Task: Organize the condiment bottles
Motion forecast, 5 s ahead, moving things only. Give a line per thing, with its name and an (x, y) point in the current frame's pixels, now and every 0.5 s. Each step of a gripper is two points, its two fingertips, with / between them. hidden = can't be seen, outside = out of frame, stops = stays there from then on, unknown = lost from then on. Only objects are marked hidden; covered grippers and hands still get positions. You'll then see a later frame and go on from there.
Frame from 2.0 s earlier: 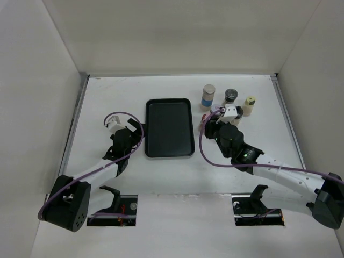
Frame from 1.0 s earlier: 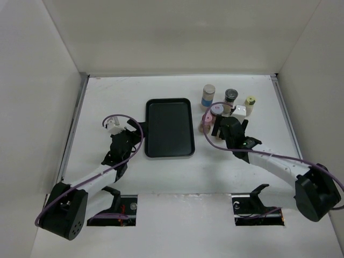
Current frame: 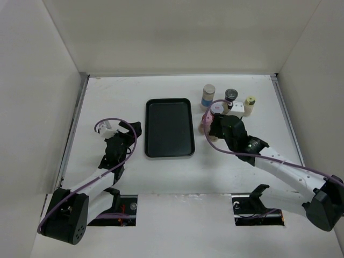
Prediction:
black-capped brown spice bottle: (215, 131) (169, 115) (156, 108) stops
pink-capped spice bottle: (205, 123) hidden hidden hidden (205, 123) (205, 123) (204, 121) (179, 100) (173, 103) (169, 106) (169, 106)
robot's right gripper: (212, 124)/(225, 125) (163, 109)/(175, 107) (148, 102)/(160, 99) (150, 104)/(166, 100) (195, 101)/(210, 101) (201, 115)/(214, 115) (202, 114)/(211, 114) (178, 93)/(187, 93) (165, 100)/(179, 99) (197, 98)/(202, 99) (210, 109)/(226, 111)

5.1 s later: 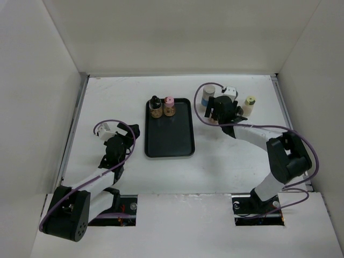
short white-lidded sauce jar: (216, 114) (215, 114) (198, 111) (182, 109) stops
tall blue-labelled shaker: (207, 97) (207, 97) (207, 97) (207, 97) (207, 97) (207, 97) (207, 97) (210, 101) (186, 112) (162, 120) (156, 119)
robot's right gripper: (210, 109)/(225, 112) (210, 109)/(222, 111) (198, 114)/(211, 113) (177, 104)/(189, 103) (176, 100)/(190, 100) (195, 84)/(202, 85) (202, 89)/(219, 91) (206, 92)/(218, 93) (182, 103)/(195, 101) (152, 117)/(163, 112) (147, 113)/(163, 107)

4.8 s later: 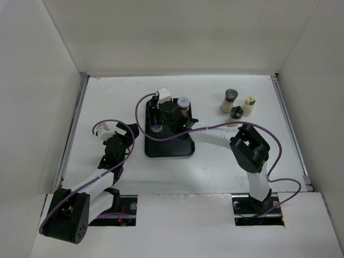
black-capped white spice bottle: (235, 117) (235, 117) hidden hidden (200, 118) (173, 121) (171, 120) stops
robot's right gripper: (149, 115)/(161, 110) (181, 100)/(187, 99) (228, 108)/(244, 115) (233, 108)/(245, 113) (198, 109)/(211, 110) (168, 115)/(180, 113) (165, 111)/(182, 109) (222, 87)/(234, 92) (223, 88)/(238, 93) (226, 88)/(242, 92) (226, 91)/(238, 94)

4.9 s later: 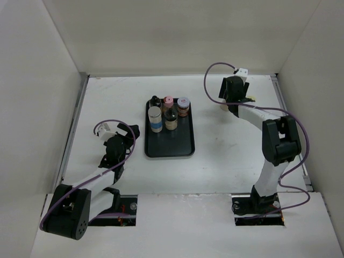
grey-topped grinder bottle: (228, 100) (212, 106) (195, 111) (183, 116) stops
yellow-capped spice bottle: (247, 106) (247, 106) (247, 106) (247, 106) (247, 106) (247, 106) hidden (221, 109) (188, 125) (161, 138) (155, 140)
robot's right gripper: (226, 91)/(239, 94) (219, 97)/(232, 99) (188, 105)/(201, 104) (180, 110)/(192, 109) (176, 107)/(192, 105) (237, 89)/(249, 94) (245, 99)/(257, 105) (235, 98)/(245, 102) (187, 124)/(197, 123) (155, 134)/(164, 130) (146, 138)/(162, 130)

